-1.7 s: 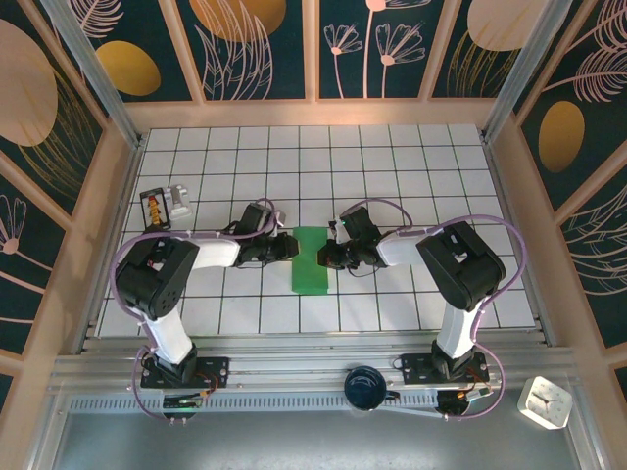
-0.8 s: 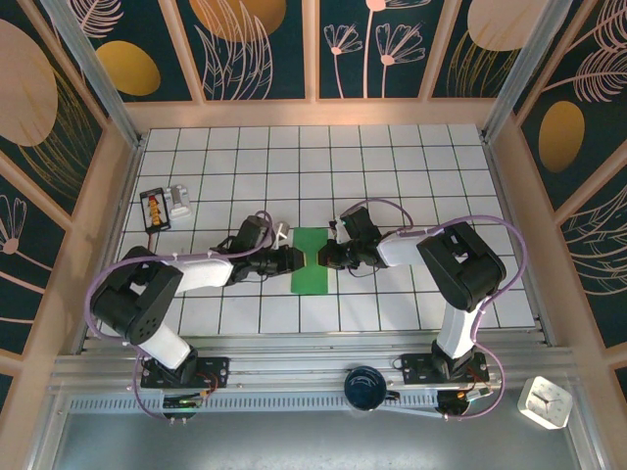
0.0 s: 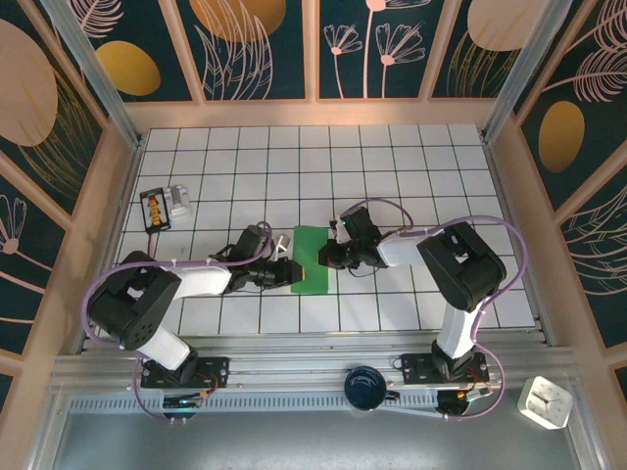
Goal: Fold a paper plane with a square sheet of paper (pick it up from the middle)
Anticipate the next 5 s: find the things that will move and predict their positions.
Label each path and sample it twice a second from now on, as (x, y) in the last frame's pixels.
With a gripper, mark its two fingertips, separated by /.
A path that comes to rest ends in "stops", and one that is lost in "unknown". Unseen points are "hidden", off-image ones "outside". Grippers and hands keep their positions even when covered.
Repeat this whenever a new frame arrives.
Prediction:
robot's left gripper: (300, 275)/(305, 274) (295, 284)/(299, 283) (292, 282)/(298, 280) (301, 257)/(304, 256) (300, 264)/(302, 263) stops
robot's right gripper: (319, 257)/(319, 257) (319, 257)/(320, 257) (320, 257)/(320, 257) (320, 257)/(320, 257) (320, 257)/(320, 257) (320, 256)/(320, 256) (322, 256)/(322, 256) (319, 246)/(321, 247) (296, 243)/(296, 243) stops

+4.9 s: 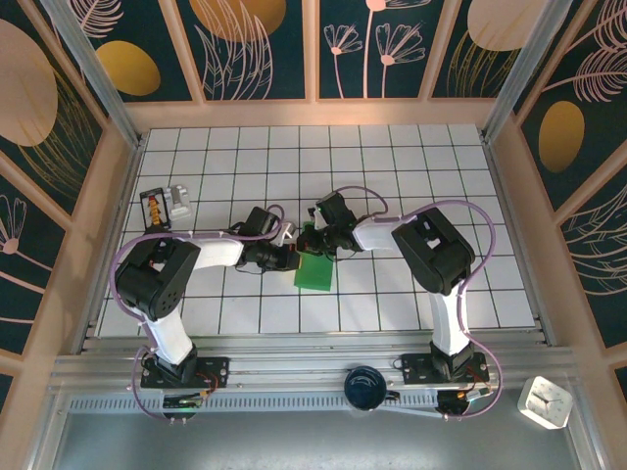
green sheet of paper: (315, 257) (316, 253) (316, 250) (316, 246) (316, 243) (316, 239) (316, 242) (315, 250) (313, 258) stops
robot's left gripper: (299, 264)/(299, 264) (300, 262)/(300, 262) (300, 259)/(300, 259) (301, 257)/(301, 257) (301, 252)/(301, 252) (301, 250)/(301, 250) (301, 249)/(301, 249) (302, 249)/(302, 249) (295, 259)/(303, 259) (292, 259)/(293, 259) (302, 259)/(302, 259)
robot's right gripper: (297, 243)/(297, 243) (299, 235)/(299, 235) (298, 229)/(298, 229) (300, 221)/(300, 221) (301, 215)/(301, 215) (302, 210)/(302, 210) (303, 202)/(303, 202) (326, 185)/(326, 185) (326, 209)/(326, 209) (301, 232)/(301, 232) (302, 234)/(302, 234)

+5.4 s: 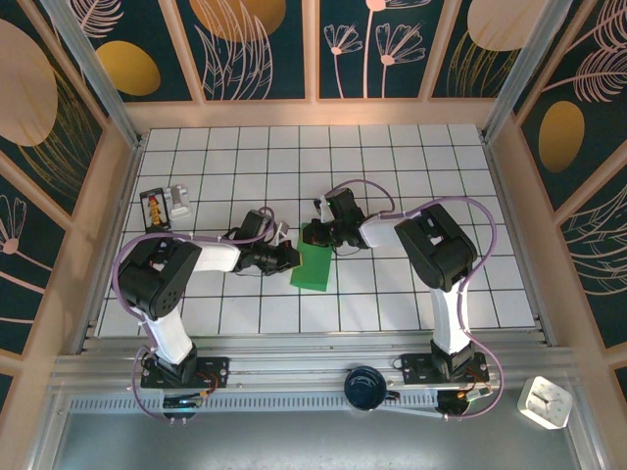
robot's left gripper: (302, 261)/(302, 261) (301, 268)/(301, 268) (301, 280)/(301, 280) (301, 290)/(301, 290) (294, 262)/(301, 260) (298, 267)/(306, 265) (312, 274)/(319, 272) (306, 264)/(306, 264) (303, 251)/(303, 251) stops
robot's right gripper: (303, 234)/(303, 234) (303, 233)/(303, 233) (303, 233)/(303, 233) (304, 233)/(304, 233) (307, 237)/(307, 237) (327, 244)/(332, 244) (336, 249)/(341, 249) (330, 279)/(338, 280) (329, 276)/(337, 278) (326, 278)/(334, 280) (325, 276)/(330, 278)

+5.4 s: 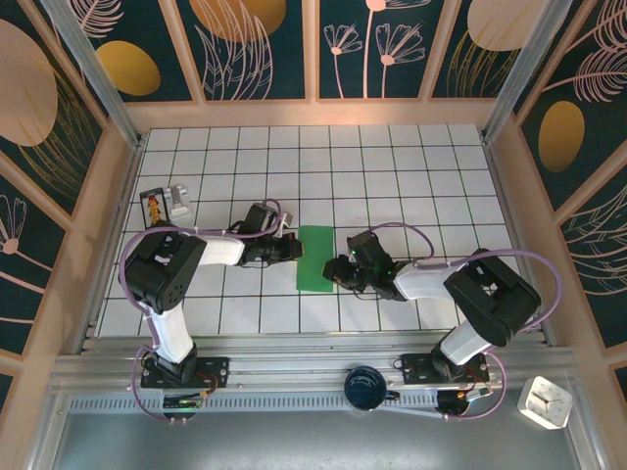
robot's left gripper: (304, 251)/(304, 251) (304, 251)/(304, 251) (299, 249)/(308, 248) (309, 268)/(324, 280) (319, 271)/(331, 285) (327, 275)/(329, 276) (332, 277)/(332, 277) (331, 276)/(331, 276) (329, 276)/(329, 276) (321, 275)/(321, 275) (313, 268)/(313, 268)
robot's right gripper: (323, 267)/(328, 269) (327, 260)/(330, 262) (327, 259)/(327, 259) (325, 259)/(325, 259) (325, 259)/(325, 259) (325, 259)/(325, 259) (332, 251)/(336, 255) (324, 229)/(328, 231) (320, 237)/(321, 238) stops

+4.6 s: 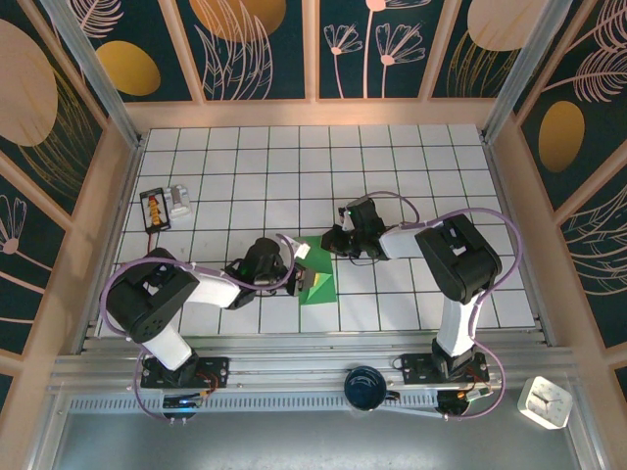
robot's left gripper: (319, 274)/(319, 274) (312, 268)/(312, 268) (308, 270)/(308, 270) stops

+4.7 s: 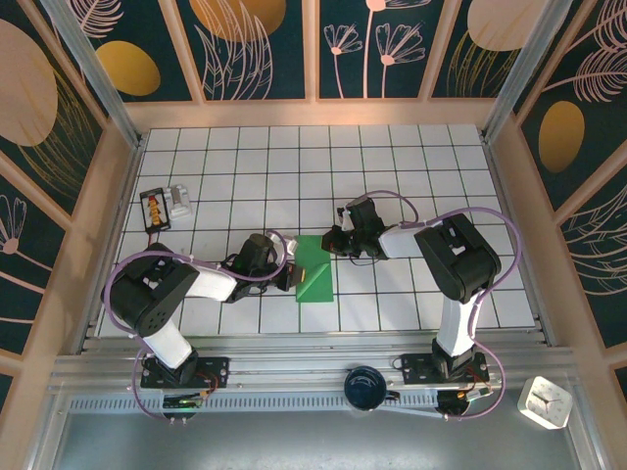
robot's right gripper: (321, 241)/(322, 241) (320, 240)/(322, 241) (319, 240)/(322, 240) (326, 242)/(329, 243) (321, 275)/(321, 275) (323, 277)/(323, 277) (322, 275)/(322, 275) (322, 275)/(322, 275) (322, 275)/(322, 275) (322, 275)/(322, 275) (323, 271)/(326, 271)

